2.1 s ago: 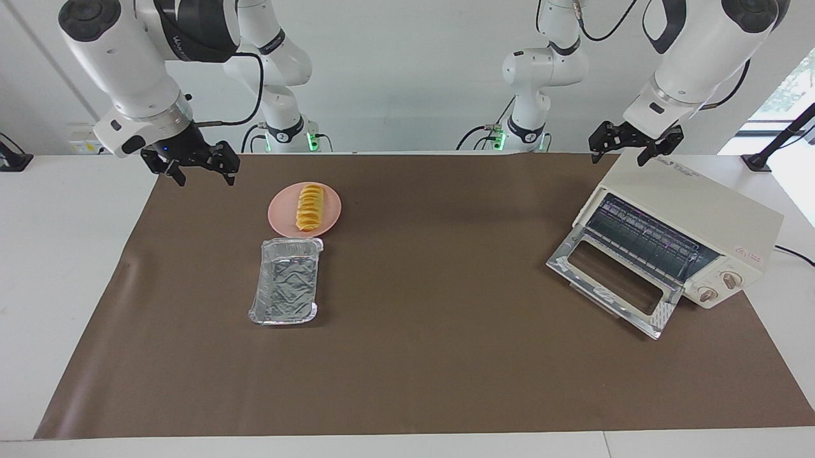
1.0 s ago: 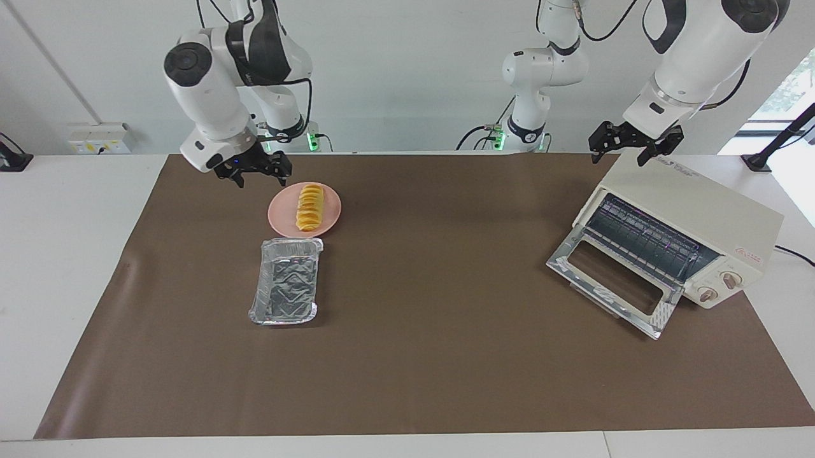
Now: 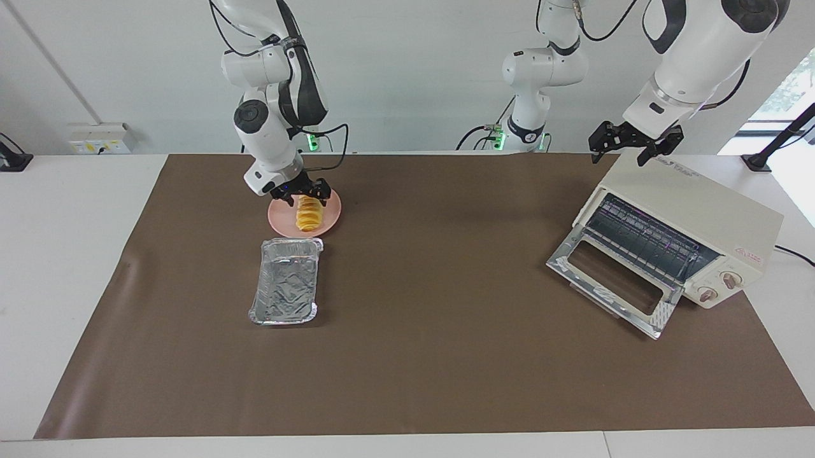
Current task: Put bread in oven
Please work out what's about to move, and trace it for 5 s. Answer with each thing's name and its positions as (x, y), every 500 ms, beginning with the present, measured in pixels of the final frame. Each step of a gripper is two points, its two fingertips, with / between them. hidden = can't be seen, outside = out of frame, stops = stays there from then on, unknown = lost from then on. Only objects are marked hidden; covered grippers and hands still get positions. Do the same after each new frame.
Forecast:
yellow ridged bread: (309, 207) (312, 207) (310, 203) (295, 215) (283, 248) (297, 276) (295, 287) (297, 286) (296, 286) (297, 287) (331, 290)
aluminium foil tray: (287, 281) (287, 281) (287, 281) (287, 281) (287, 281) (287, 281) (287, 281) (287, 281) (286, 281) (287, 282) (325, 283)
robot's right gripper: (294, 205)/(324, 204) (306, 209)/(325, 210) (313, 208)/(318, 208) (285, 206)/(289, 206) (285, 257)/(290, 256) (295, 280)/(299, 280) (289, 285)/(305, 284) (250, 284)/(286, 282) (246, 284)/(276, 282) (262, 284)/(263, 284) (294, 287)/(295, 287)

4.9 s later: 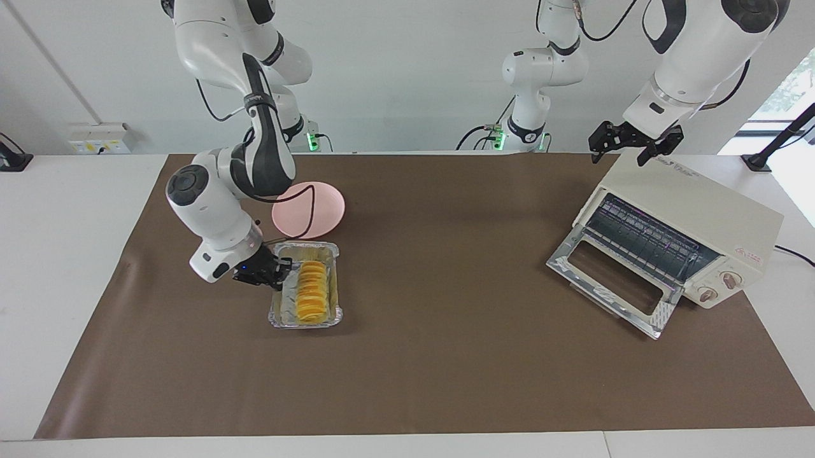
yellow ridged bread: (312, 291) (383, 285) (416, 281) (430, 280) stops
aluminium foil tray: (306, 285) (379, 279) (414, 275) (427, 274) stops
robot's right gripper: (279, 288)/(280, 288) (365, 282)/(366, 282) (398, 278)/(398, 278) (393, 277)/(401, 276) (333, 258)/(372, 255) (241, 228)/(285, 224) (208, 204)/(252, 203) (204, 196)/(247, 195) (191, 195)/(234, 196) stops

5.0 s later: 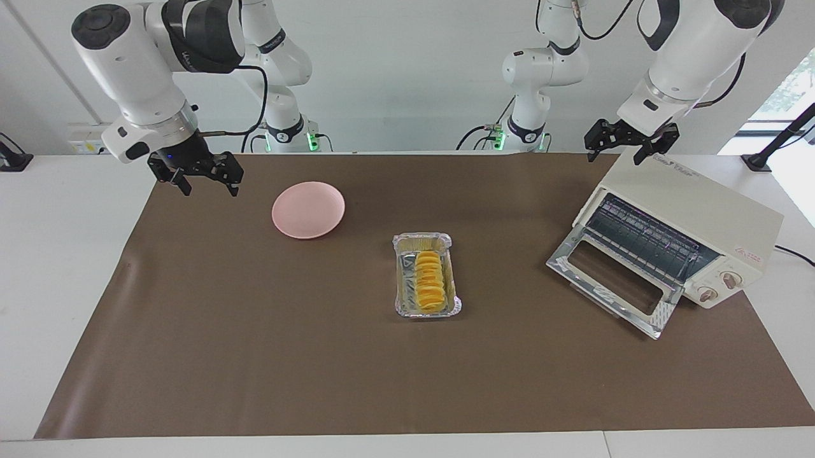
yellow ridged bread: (430, 280) (430, 280) (430, 280) (430, 280) (430, 280) (430, 280) (430, 280) (433, 279) (467, 279) (532, 276) (586, 269)
aluminium foil tray: (427, 275) (427, 275) (427, 275) (427, 275) (427, 275) (427, 275) (427, 275) (430, 274) (467, 275) (531, 274) (584, 269)
robot's left gripper: (593, 159)/(636, 161) (525, 172)/(570, 177) (416, 241)/(456, 238) (386, 262)/(423, 256) (383, 271)/(418, 264) (383, 274)/(406, 270) (389, 275)/(405, 272) (401, 276)/(401, 276) (434, 277)/(434, 277) (502, 283)/(502, 282) (552, 285)/(552, 284)

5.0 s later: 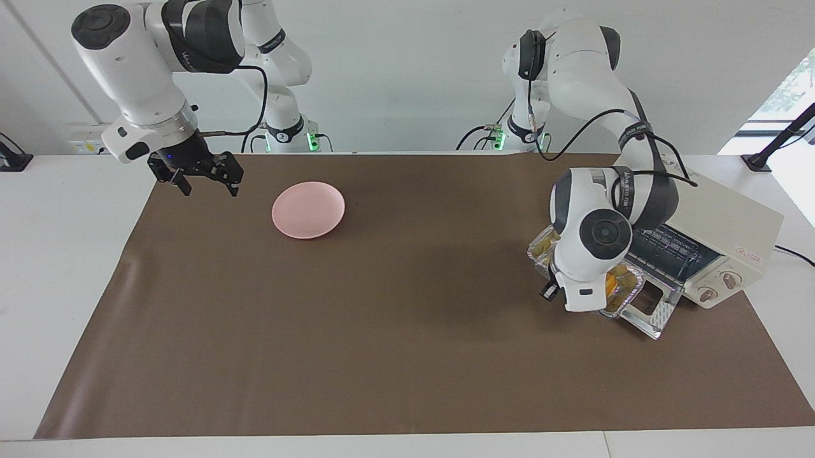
yellow ridged bread: (590, 268) (635, 262) (654, 255) (649, 248) (643, 243) (648, 240) stops
aluminium foil tray: (587, 268) (633, 264) (654, 256) (649, 249) (643, 244) (648, 241) stops
robot's left gripper: (554, 284)/(555, 284) (600, 279)/(601, 279) (623, 269)/(624, 268) (615, 264)/(615, 264) (618, 259)/(618, 258) (625, 255)/(626, 254) (630, 254)/(630, 253) (626, 265)/(638, 248) (624, 269)/(650, 245) (632, 265)/(669, 248) (637, 228)/(679, 218)

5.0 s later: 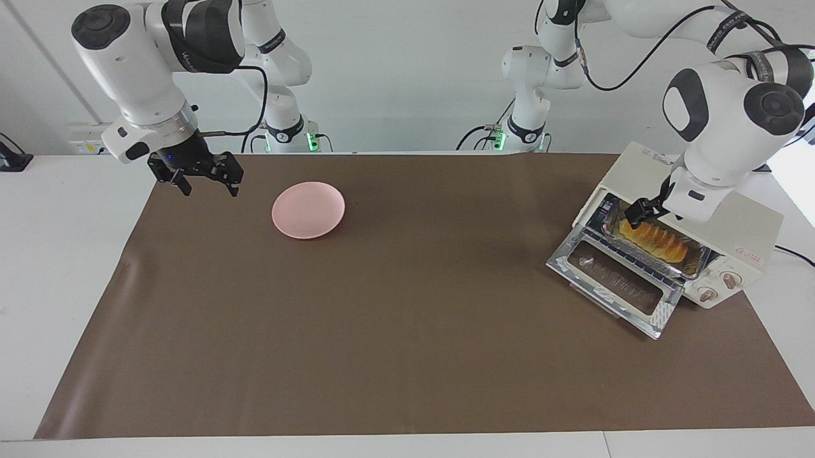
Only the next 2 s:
robot's left gripper: (635, 225)/(677, 216) (629, 169)/(671, 166) (616, 155)/(660, 155) (614, 162)/(657, 162) (614, 164)/(657, 165)

